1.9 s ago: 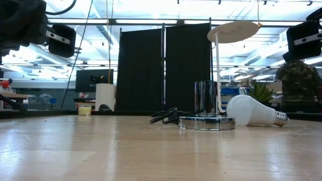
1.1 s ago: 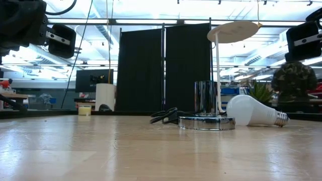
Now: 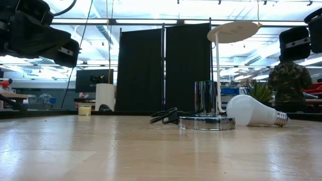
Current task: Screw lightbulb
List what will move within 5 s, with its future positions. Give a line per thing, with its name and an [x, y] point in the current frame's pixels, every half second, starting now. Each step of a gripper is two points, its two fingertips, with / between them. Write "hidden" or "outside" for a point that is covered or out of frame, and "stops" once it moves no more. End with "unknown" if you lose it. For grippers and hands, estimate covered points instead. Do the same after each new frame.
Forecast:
robot's left gripper: [71, 40]/[71, 40] [72, 38]/[71, 38] [70, 34]/[69, 34] [63, 22]/[62, 21] [49, 82]/[48, 81] [53, 63]/[52, 62] [56, 45]/[55, 45] stops
robot's right gripper: [314, 24]/[311, 25] outside outside outside outside [304, 3]/[302, 5] outside/[300, 0] outside outside outside outside

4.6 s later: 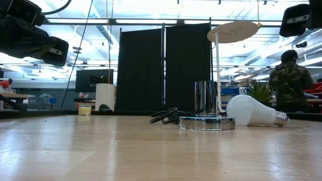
robot's left gripper: [56, 46]/[55, 45] [56, 46]/[55, 45] [56, 45]/[55, 45] [56, 45]/[55, 45] [49, 76]/[48, 76] [46, 82]/[46, 82] [48, 77]/[47, 77] [53, 58]/[52, 58] stops

